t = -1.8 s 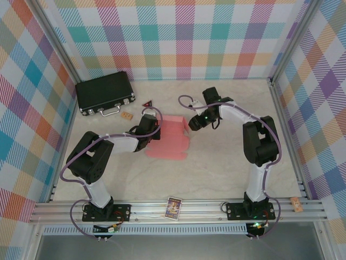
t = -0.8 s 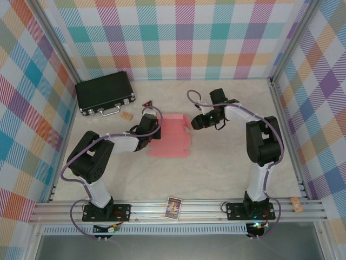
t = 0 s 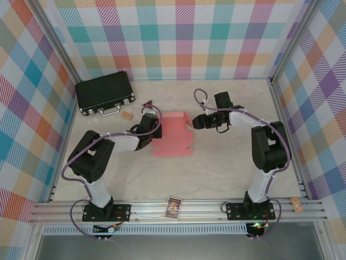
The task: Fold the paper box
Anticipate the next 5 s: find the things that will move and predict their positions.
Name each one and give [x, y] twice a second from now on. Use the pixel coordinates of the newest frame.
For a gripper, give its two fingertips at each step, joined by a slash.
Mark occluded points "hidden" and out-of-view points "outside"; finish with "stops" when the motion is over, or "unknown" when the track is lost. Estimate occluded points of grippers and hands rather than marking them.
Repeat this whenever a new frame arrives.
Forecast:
robot's right gripper: [193, 125]/[199, 124] [191, 120]/[196, 120] [187, 125]/[193, 125] [190, 125]/[198, 124] [201, 128]/[208, 128] [199, 138]/[205, 138] [193, 137]/[194, 137] [195, 142]/[196, 142] [197, 144]/[197, 144] [198, 139]/[202, 139] [213, 126]/[219, 126]

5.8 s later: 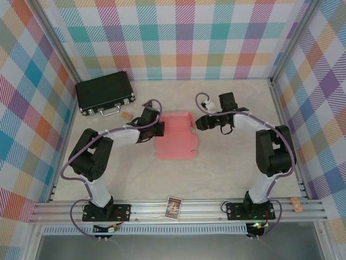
pink paper box: [176, 135] [176, 135] [177, 134] [178, 133] [180, 133] stops
robot's right gripper: [195, 125]/[202, 122] [189, 128]/[194, 126] [185, 126]/[190, 123] [184, 122]/[189, 120] [186, 120]/[190, 120] [189, 118]/[191, 118] [188, 117]/[190, 117] [189, 117]/[190, 117] [190, 117]/[191, 117] [189, 119]/[192, 119] [187, 126]/[196, 124]

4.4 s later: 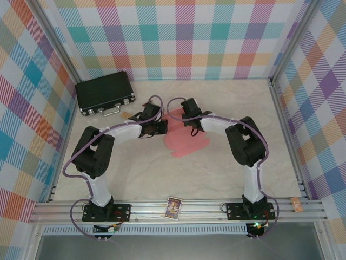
pink paper box: [183, 132] [182, 134] [182, 134] [182, 132] [184, 125] [183, 121] [183, 118] [186, 117] [189, 115] [188, 125] [188, 136]
robot's left gripper: [165, 129]/[166, 129] [165, 129]/[165, 129] [165, 129]/[165, 129] [165, 129]/[165, 129] [165, 129]/[165, 129] [166, 128]/[166, 128] [167, 127]/[167, 127] [165, 130]/[169, 124] [154, 128]/[163, 118] [142, 125]/[157, 120] [147, 127]/[162, 125]
robot's right gripper: [189, 117]/[191, 117] [187, 125]/[195, 123] [189, 128]/[200, 126] [201, 131]/[213, 131] [201, 142]/[210, 145] [196, 136]/[202, 139] [193, 133]/[195, 134] [197, 133]/[197, 133] [201, 125]/[202, 125] [201, 128]/[202, 127] [201, 134]/[203, 133]

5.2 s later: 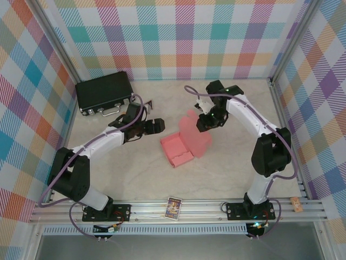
pink paper box: [188, 140] [188, 140] [188, 140] [186, 139] [181, 136] stops
robot's left gripper: [147, 128]/[161, 125] [152, 124]/[165, 123] [162, 130]/[171, 131] [164, 134]/[170, 134] [159, 140]/[166, 139] [163, 143]/[170, 141] [155, 135]/[165, 134] [156, 133]/[164, 134] [161, 131]/[164, 131] [163, 131]/[164, 131] [163, 131]/[163, 131]
robot's right gripper: [200, 131]/[204, 129] [204, 123]/[215, 119] [207, 155]/[216, 152] [200, 161]/[206, 161] [194, 138]/[199, 138] [188, 127]/[195, 126] [201, 136]/[212, 135] [199, 144]/[209, 144] [198, 145]/[206, 145] [196, 144]/[204, 146] [196, 147]/[203, 148]

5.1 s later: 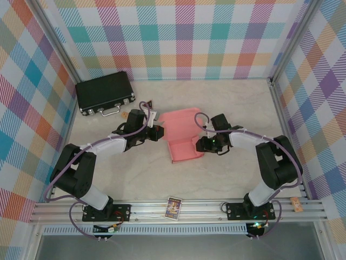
robot's right gripper: [197, 149]/[203, 150] [198, 153]/[202, 153] [199, 150]/[204, 150] [201, 148]/[203, 148] [201, 149]/[203, 149] [202, 148]/[203, 148] [202, 147]/[203, 147] [202, 147]/[203, 147] [202, 146]/[204, 146] [201, 147]/[206, 146] [198, 144]/[205, 142]

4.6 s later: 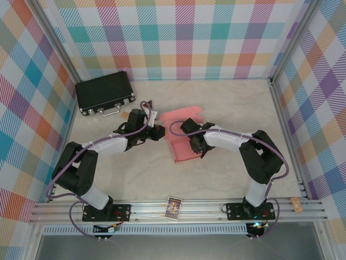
pink paper box: [183, 133] [183, 133] [187, 129] [189, 127] [191, 121] [192, 120] [191, 122] [191, 122] [190, 119] [190, 117] [188, 116]
robot's left gripper: [165, 130]/[165, 130] [165, 130]/[165, 130] [168, 125]/[168, 125] [170, 122]/[170, 122] [173, 114]/[173, 114] [174, 114]/[174, 114] [174, 114]/[174, 114] [174, 114]/[174, 114] [169, 110]/[173, 113] [166, 108]/[173, 113] [167, 100]/[173, 106]
robot's right gripper: [201, 147]/[206, 146] [199, 143]/[206, 141] [202, 142]/[209, 141] [205, 137]/[212, 137] [213, 122]/[221, 123] [213, 113]/[219, 111] [210, 115]/[215, 112] [208, 118]/[211, 116] [209, 117]/[209, 116] [207, 111]/[208, 111] [204, 111]/[204, 110]

